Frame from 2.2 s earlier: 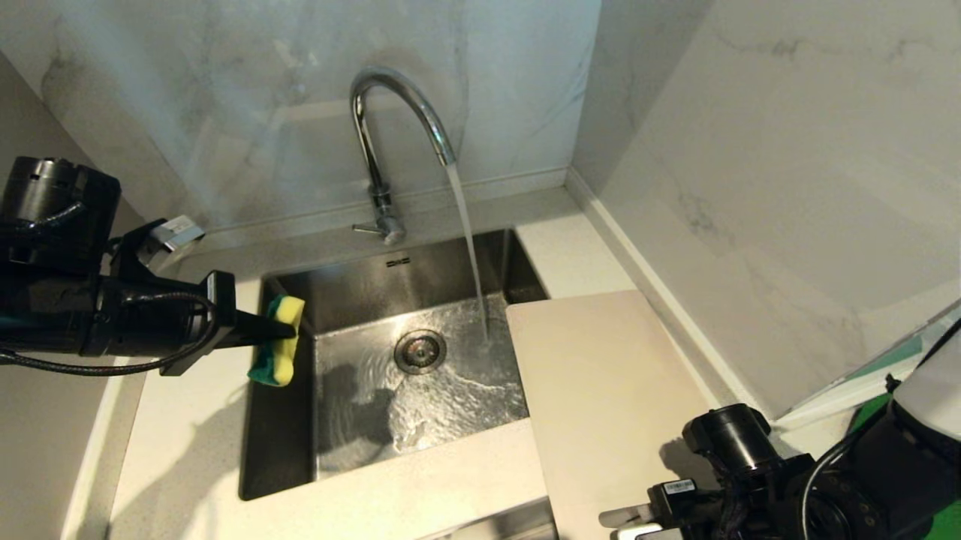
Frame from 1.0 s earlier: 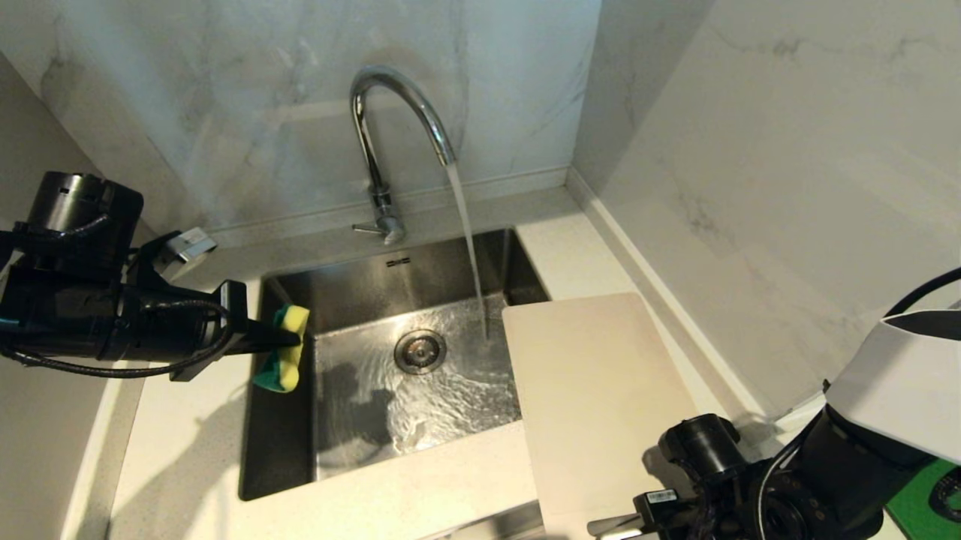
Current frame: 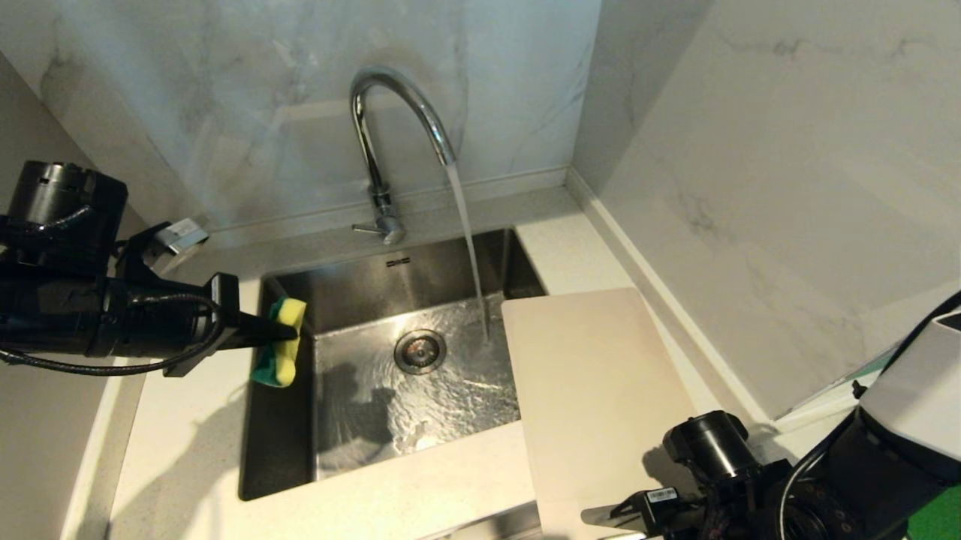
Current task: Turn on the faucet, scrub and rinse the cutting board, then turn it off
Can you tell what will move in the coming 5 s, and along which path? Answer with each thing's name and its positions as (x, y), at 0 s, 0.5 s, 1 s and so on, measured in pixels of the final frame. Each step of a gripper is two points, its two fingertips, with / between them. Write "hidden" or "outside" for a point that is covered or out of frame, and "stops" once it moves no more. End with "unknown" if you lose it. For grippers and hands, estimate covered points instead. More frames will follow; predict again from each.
yellow and green sponge: (279, 342) (264, 335) (249, 327) (234, 319) (232, 316) (235, 319) (231, 322) (230, 323) (231, 326) (233, 337) (234, 341)
robot's left gripper: (285, 342)/(286, 341) (271, 335)/(273, 334) (254, 327)/(255, 326) (244, 318)/(245, 317) (241, 317)/(242, 316) (247, 320)/(248, 318) (242, 323)/(243, 321) (241, 323)/(242, 321) (242, 324)/(243, 323) (246, 337)/(247, 335) (246, 340)/(247, 339)
robot's right gripper: outside/(619, 521) outside/(631, 514) outside/(631, 510) outside/(632, 449) (624, 448)/(625, 444) (624, 365)/(625, 363) (674, 193)/(676, 192) (812, 54)/(815, 53) outside outside outside

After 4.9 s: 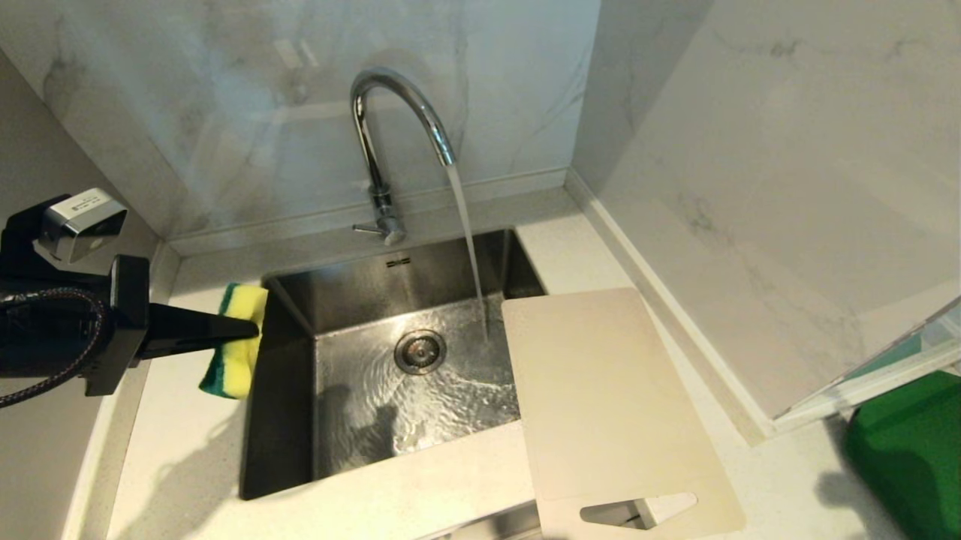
yellow and green sponge: (234, 341) (234, 341) (234, 341) (237, 342) (241, 345) (243, 352) (244, 354) (246, 354) (249, 351) stops

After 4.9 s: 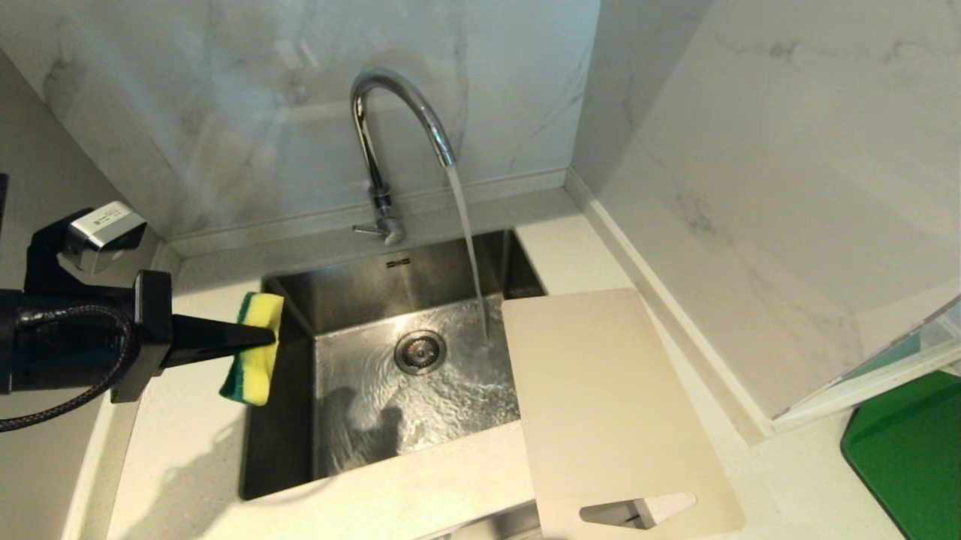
yellow and green sponge: (252, 348) (241, 341) (228, 354) (228, 361) (221, 368) stops
robot's left gripper: (263, 346)/(264, 345) (250, 340)/(252, 339) (235, 354)/(237, 354) (232, 359)/(234, 358) (223, 370)/(224, 369) (213, 376)/(233, 370) (184, 355)/(234, 339) (119, 251)/(167, 238) outside outside outside

